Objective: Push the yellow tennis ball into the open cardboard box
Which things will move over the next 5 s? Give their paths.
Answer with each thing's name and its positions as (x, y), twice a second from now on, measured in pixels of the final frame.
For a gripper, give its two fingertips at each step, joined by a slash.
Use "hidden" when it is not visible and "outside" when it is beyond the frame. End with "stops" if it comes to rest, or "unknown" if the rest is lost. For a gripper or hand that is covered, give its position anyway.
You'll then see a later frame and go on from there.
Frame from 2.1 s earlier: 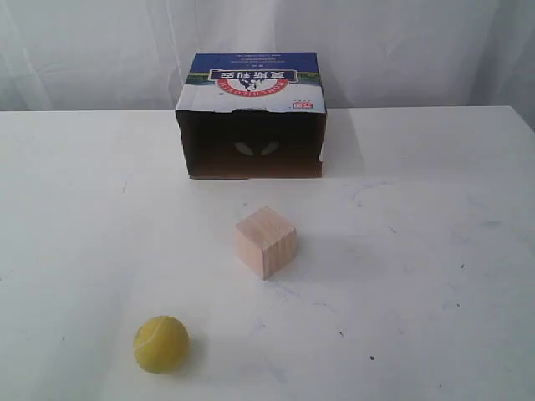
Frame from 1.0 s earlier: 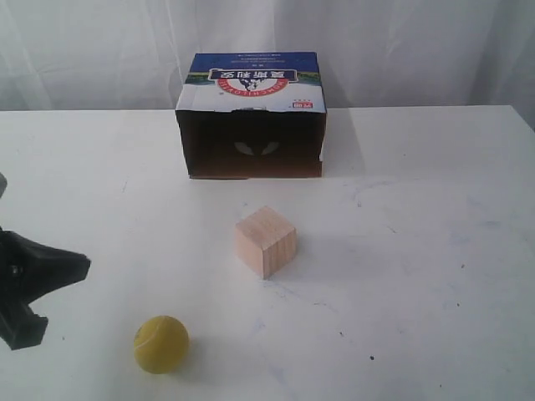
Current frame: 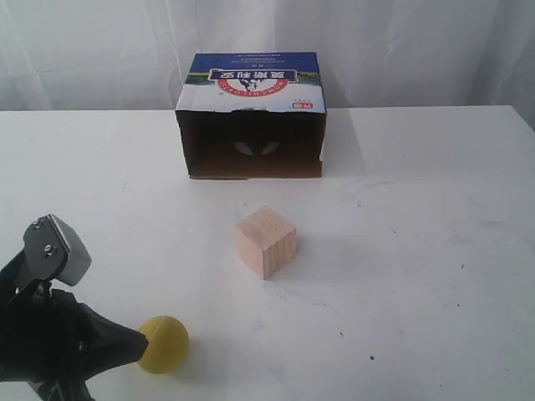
yellow tennis ball: (161, 344) (161, 344) (165, 340) (167, 322) (160, 282) (148, 235) (128, 201) (125, 186) (130, 183) (141, 185) (153, 182)
robot's left gripper: (139, 343)/(141, 346) (145, 352)/(147, 355) (157, 346)/(159, 349) (163, 298)/(165, 300) (153, 226)/(155, 228) (174, 224)/(176, 225) (115, 156)/(118, 156) (125, 157)/(126, 157) (140, 157)/(142, 157) (126, 139)/(127, 139) (139, 165)/(141, 165)

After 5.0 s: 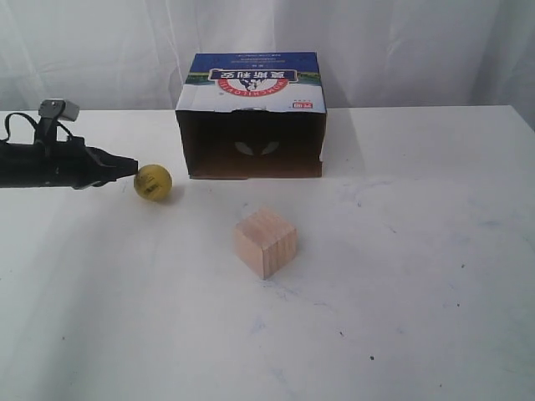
yellow tennis ball: (153, 182) (165, 186) (173, 191) (187, 185) (200, 178) (198, 177) (192, 176) (191, 178) (197, 179) (196, 177) (206, 174)
robot's left gripper: (139, 165)/(141, 165) (166, 175)/(167, 175) (174, 183)/(175, 183) (203, 186)/(205, 187) (209, 170)/(210, 171) (206, 183)/(208, 184) (188, 198)/(189, 199) (205, 190)/(206, 191) (181, 163)/(183, 164) (183, 184)/(185, 185) (187, 194)/(189, 195)

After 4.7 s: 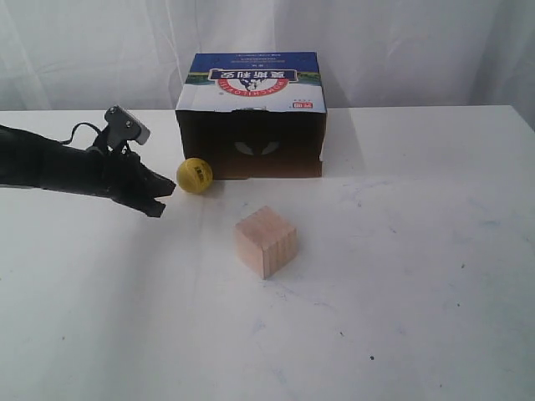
yellow tennis ball: (194, 175) (213, 173) (231, 174) (243, 177) (246, 167) (235, 139) (217, 112) (217, 109) (221, 111) (237, 114) (250, 115)
robot's left gripper: (175, 187)/(177, 188) (198, 181)/(199, 182) (226, 167)/(228, 168) (248, 196)/(249, 198) (258, 175)/(259, 176) (257, 123)/(258, 124) (244, 170)/(245, 171) (183, 182)/(185, 184) (18, 92)/(22, 93) outside outside

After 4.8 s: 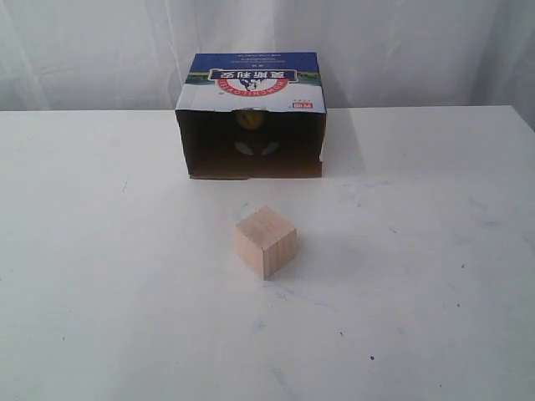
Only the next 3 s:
yellow tennis ball: (250, 115) (249, 115) (248, 115) (247, 114) (233, 119) (226, 117) (222, 114)

